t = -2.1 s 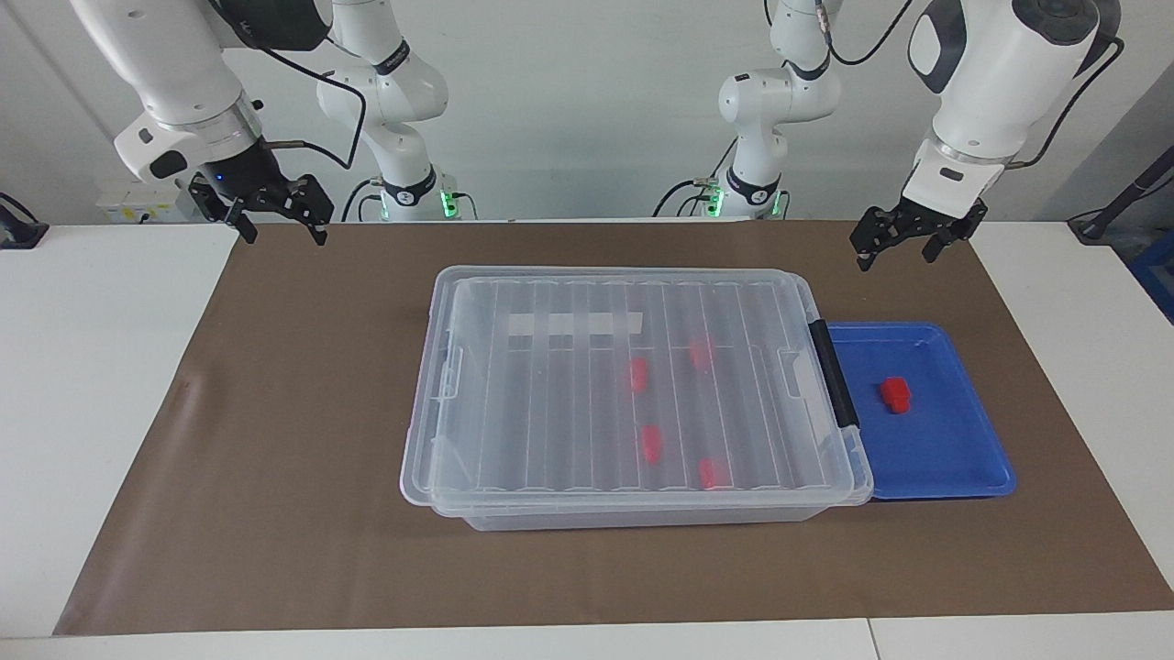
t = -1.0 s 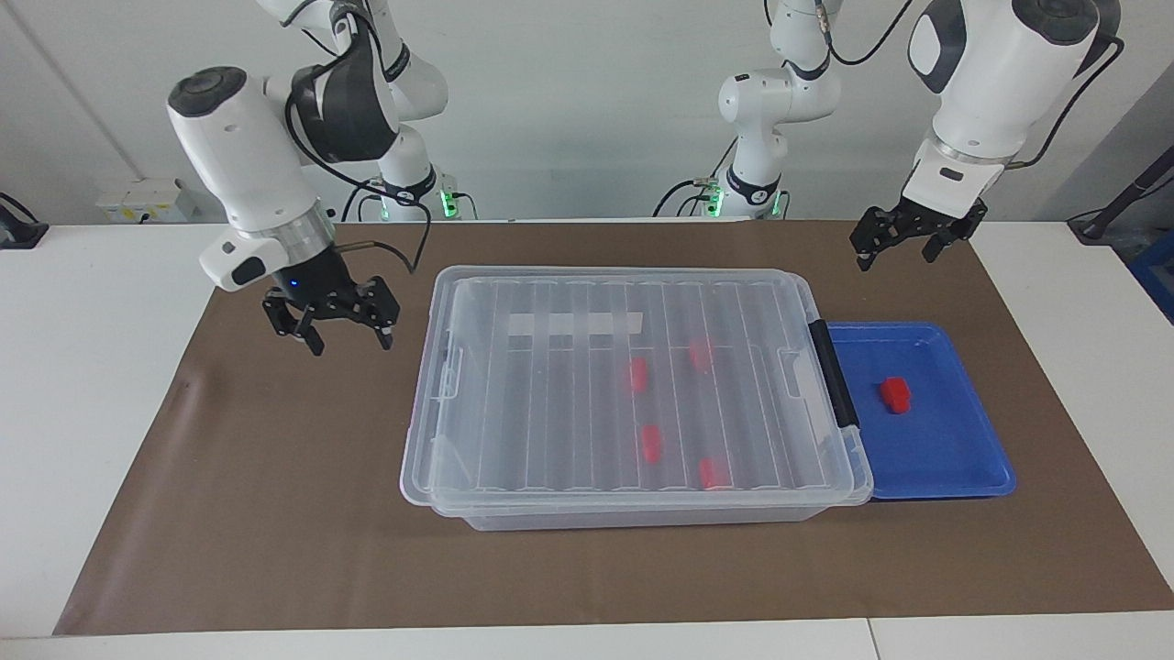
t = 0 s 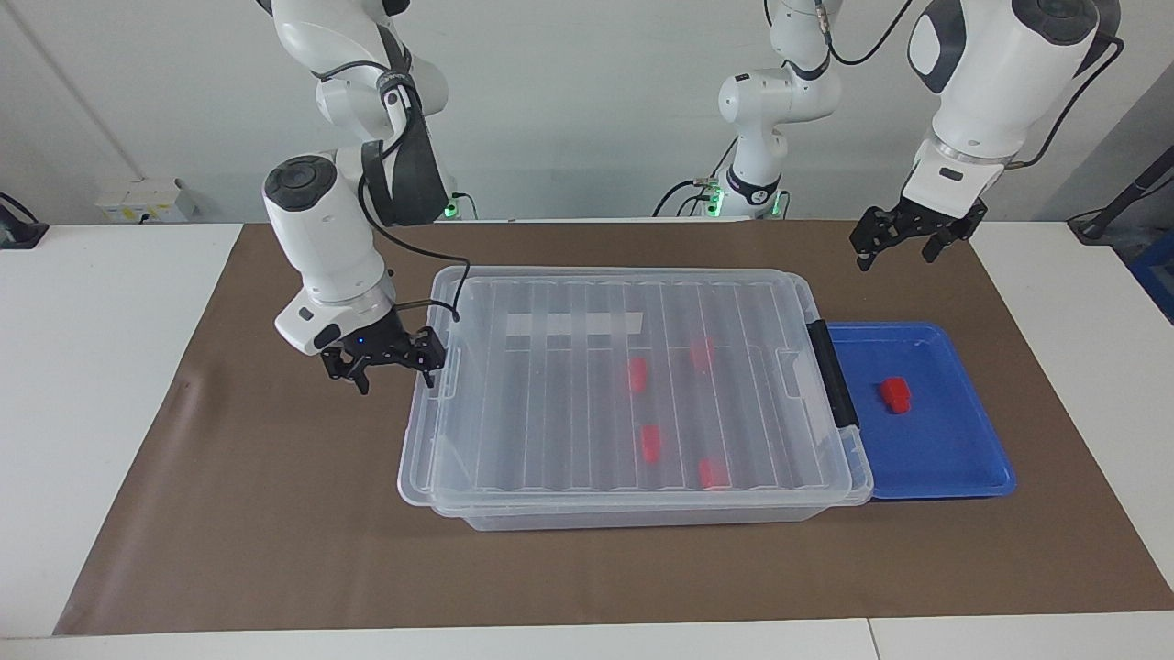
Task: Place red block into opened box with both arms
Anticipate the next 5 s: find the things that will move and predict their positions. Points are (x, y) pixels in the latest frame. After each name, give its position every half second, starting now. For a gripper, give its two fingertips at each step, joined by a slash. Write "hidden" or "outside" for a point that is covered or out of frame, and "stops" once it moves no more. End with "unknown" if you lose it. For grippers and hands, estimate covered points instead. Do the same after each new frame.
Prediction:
clear plastic lid: (626, 379) (604, 379) (572, 379) (529, 379) (488, 377) (466, 375) stops
robot's left gripper: (867, 265)/(928, 256) (867, 265)/(927, 256) (867, 265)/(927, 256) (867, 265)/(927, 256) (910, 285)/(967, 274) (907, 321)/(961, 310) (893, 363)/(940, 352) (882, 388)/(926, 378) (878, 392)/(923, 384) (879, 394)/(914, 389) (893, 392)/(911, 389)
robot's right gripper: (367, 389)/(428, 383) (348, 388)/(411, 384) (316, 387)/(380, 386) (269, 383)/(334, 386) (232, 374)/(297, 379) (208, 370)/(275, 375) (197, 360)/(266, 366) (203, 303)/(272, 309) (219, 252)/(284, 260) (224, 253)/(288, 261) (256, 252)/(321, 258)

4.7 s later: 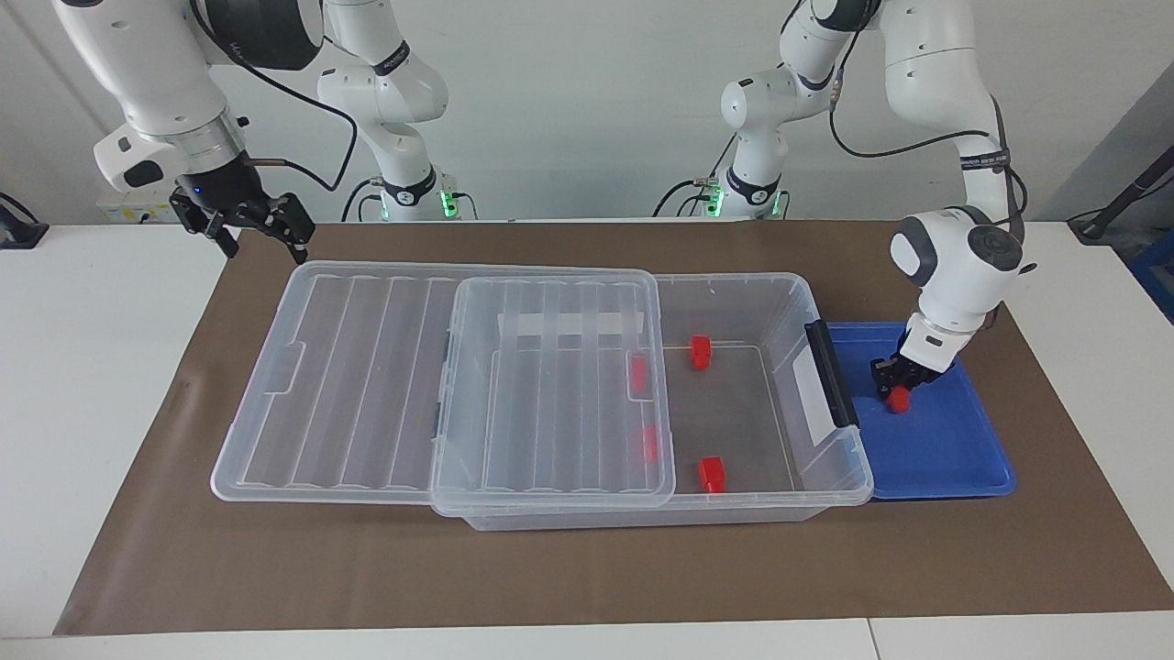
red block: (897, 394) (905, 371) (885, 350) (810, 347) (754, 377) (733, 402) (728, 412) stops
robot's left gripper: (886, 395)/(904, 393) (908, 377)/(926, 374) (878, 341)/(895, 334) (794, 343)/(811, 334) (737, 379)/(753, 373) (715, 412)/(731, 407) (718, 411)/(740, 403) (726, 389)/(771, 370) (757, 342)/(802, 315) (830, 270)/(880, 245) (878, 266)/(935, 250)
robot's right gripper: (236, 252)/(301, 259) (256, 252)/(321, 258) (256, 252)/(321, 258) (255, 252)/(320, 258) (255, 252)/(320, 258) (254, 252)/(319, 258) (254, 252)/(318, 259) (254, 252)/(318, 259) (263, 260)/(298, 262) (226, 299)/(227, 299) (229, 375)/(230, 375)

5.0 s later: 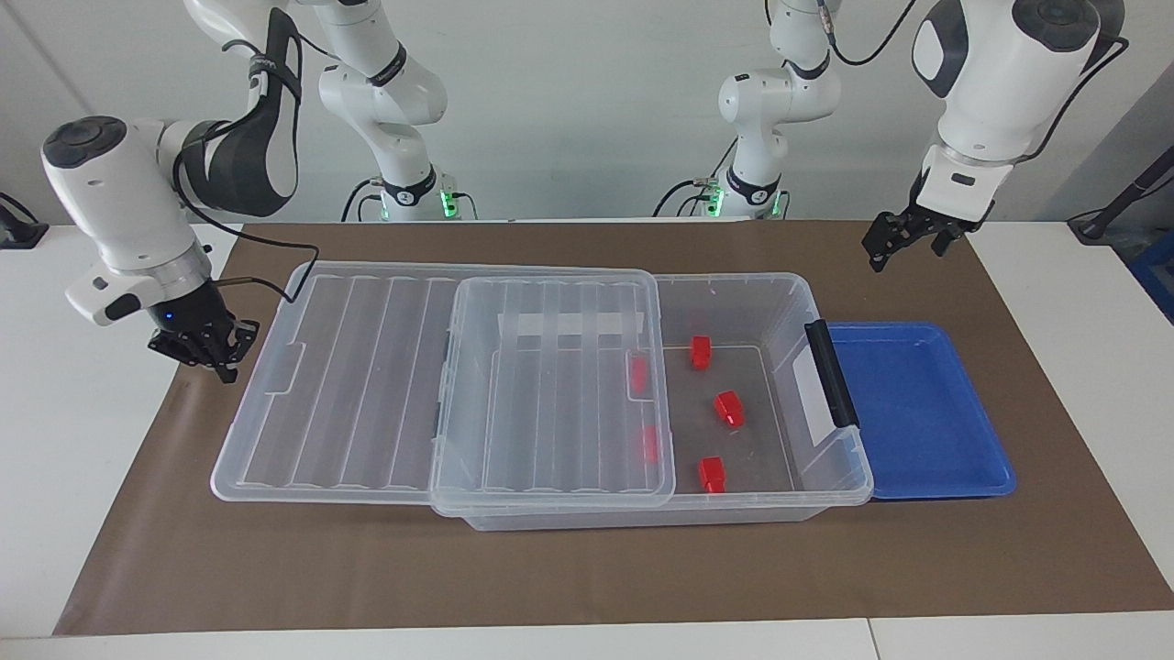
clear plastic lid: (459, 374) (477, 376) (514, 378) (577, 378) (618, 378) (635, 378) stops
robot's left gripper: (879, 266)/(937, 250) (872, 269)/(930, 255) (870, 267)/(928, 254) (870, 268)/(928, 254) (868, 269)/(926, 256) (859, 271)/(915, 259) stops
robot's right gripper: (229, 377)/(230, 377) (240, 391)/(241, 391) (299, 399)/(300, 399) (362, 395)/(363, 395) (403, 389)/(403, 389) (424, 385)/(424, 385) (424, 383)/(425, 382) (308, 369)/(359, 362) (236, 272)/(303, 277) (234, 250)/(299, 256) (235, 247)/(299, 254)

